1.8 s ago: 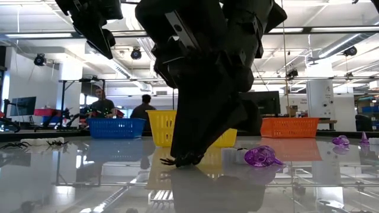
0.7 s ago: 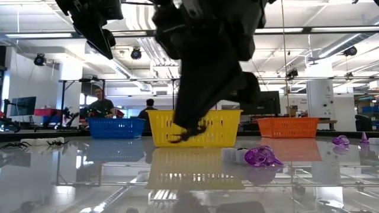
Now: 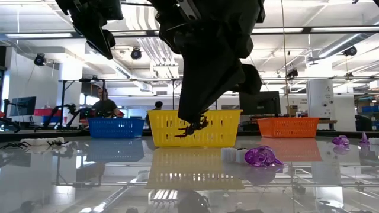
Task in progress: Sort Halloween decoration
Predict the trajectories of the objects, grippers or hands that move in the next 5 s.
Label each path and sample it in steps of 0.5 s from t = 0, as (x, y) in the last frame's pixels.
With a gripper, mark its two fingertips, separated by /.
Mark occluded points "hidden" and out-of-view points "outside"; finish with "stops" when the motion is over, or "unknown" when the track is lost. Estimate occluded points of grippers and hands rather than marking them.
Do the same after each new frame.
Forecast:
black toy spider: (189, 130) (184, 125) (171, 77) hidden hidden hidden hidden hidden hidden hidden (152, 76)
black toy spider: (200, 123) (195, 118) (180, 72) (166, 47) (152, 36) hidden hidden hidden hidden (176, 25) (186, 31)
robot's left gripper: (110, 58)/(107, 53) (98, 38)/(91, 28) (92, 29)/(83, 13) (105, 31)/(94, 3) (129, 36)/(118, 5) (147, 34)/(137, 4) (143, 27)/(137, 8) (142, 18)/(142, 17) (139, 21)/(139, 21) (149, 32)/(149, 32) (145, 73)/(145, 73)
robot's right gripper: (187, 116)/(187, 116) (183, 110)/(183, 110) (172, 56)/(172, 56) (160, 36)/(160, 36) (156, 30)/(156, 30) (154, 25)/(154, 25) (154, 25)/(154, 25) (154, 25)/(154, 25) (164, 18)/(164, 18) (180, 25)/(180, 26) (191, 33)/(191, 33)

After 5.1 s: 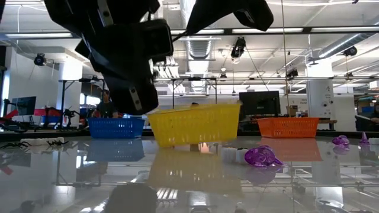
black toy spider: (152, 76) (162, 69) (179, 70) (160, 158) stops
black toy spider: (188, 32) (190, 24) (194, 18) (195, 16) (226, 47) (222, 73) (219, 91) (219, 96) hidden hidden hidden
yellow plastic basket: (195, 124) (198, 118) (209, 127) stops
robot's left gripper: (145, 83)/(145, 83) (152, 77)/(152, 77) (169, 76)/(169, 76) (166, 106)/(162, 94) (151, 67)/(145, 55) (130, 48)/(127, 42) (116, 50)/(115, 44) (114, 53)/(112, 47) (104, 49)/(103, 44) (82, 60)/(80, 56) (77, 63)/(73, 56)
robot's right gripper: (191, 31)/(191, 32) (192, 22)/(192, 23) (194, 19)/(194, 19) (195, 18)/(195, 18) (226, 50)/(226, 50) (219, 74)/(219, 74) (217, 93)/(217, 93) (216, 95)/(216, 95) (215, 91)/(217, 93) (186, 49)/(190, 52) (194, 42)/(198, 45)

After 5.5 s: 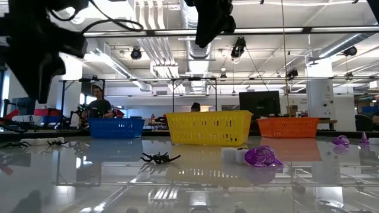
small white skull: (32, 142) (32, 142) (32, 142) (32, 141) (31, 141) (40, 135) (59, 119) (93, 87) (127, 54) (140, 37) (140, 37)
robot's left gripper: (42, 103)/(35, 100) (25, 128)/(16, 127) (29, 132)/(21, 132) (36, 137)/(30, 140) (22, 146)/(16, 148) (22, 147)/(21, 147) (35, 129)/(34, 129) (90, 86)/(90, 86) (125, 61)/(125, 61) (138, 45)/(138, 45) (138, 45)/(138, 45)
robot's right gripper: (199, 45)/(201, 48) (201, 46)/(204, 49) (204, 47)/(206, 50) (204, 47)/(206, 50) (204, 47)/(206, 50) (205, 49)/(207, 51) (206, 49)/(208, 51) (205, 44)/(207, 48) (163, 4)/(163, 11) (152, 24)/(154, 29) (143, 30)/(145, 34)

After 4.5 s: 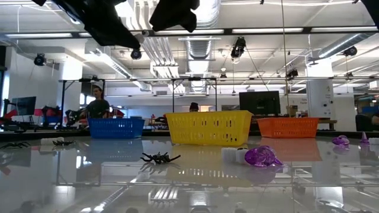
small white skull: (140, 37) (140, 37) (142, 36) (142, 36) (152, 43) (200, 64) (227, 82) (253, 94) (271, 109) (280, 112) hidden
robot's left gripper: (138, 45)/(138, 45) (138, 45)/(138, 45) (141, 42)/(141, 42) (141, 42)/(141, 42) (137, 49)/(136, 46) (129, 54)/(127, 50) (117, 44)/(114, 42) (113, 43)/(112, 42) (111, 44)/(112, 43) (110, 46)/(110, 45) (109, 47)/(110, 46)
robot's right gripper: (152, 24)/(154, 29) (143, 30)/(145, 34) (141, 33)/(144, 37) (143, 37)/(144, 37) (155, 43)/(155, 43) (203, 64)/(203, 64) (234, 82)/(234, 82) (256, 94)/(256, 94) (277, 110)/(277, 110) (279, 113)/(282, 111) (279, 112)/(284, 110)

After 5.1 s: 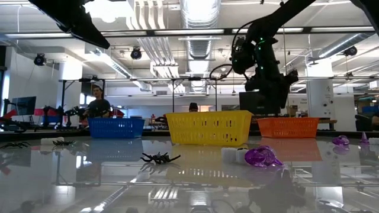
robot's left gripper: (109, 47)/(109, 46) (108, 48)/(108, 47) (106, 49)/(105, 48) (105, 47)/(104, 45) (101, 46)/(99, 43) (60, 54)/(52, 44) (31, 63)/(20, 52) (26, 77)/(17, 66) outside outside outside
robot's right gripper: (277, 111)/(283, 109) (265, 84)/(272, 85) (260, 68)/(267, 72) (248, 59)/(255, 66) (235, 52)/(245, 63) (233, 54)/(244, 64) (232, 56)/(242, 65) (234, 54)/(243, 63) (240, 54)/(247, 64) (241, 54)/(247, 64) (243, 55)/(248, 64)

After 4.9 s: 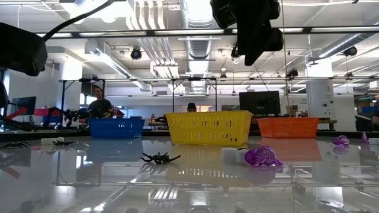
translucent purple decoration: hidden hidden hidden hidden hidden (91, 89) (98, 91) (108, 96) (115, 111) (123, 113) hidden
robot's left gripper: outside outside outside outside outside (59, 93)/(59, 93) (106, 89)/(106, 89) (106, 98)/(106, 98) (113, 110)/(113, 110) (125, 114)/(125, 114) (115, 114)/(117, 114)
robot's right gripper: (243, 55)/(248, 64) (243, 55)/(249, 64) (243, 55)/(248, 64) (243, 55)/(248, 64) (244, 55)/(248, 64) (244, 55)/(248, 64) (243, 55)/(247, 65) (230, 65)/(236, 72) (223, 69)/(231, 76) (222, 71)/(231, 77) (221, 73)/(230, 78)

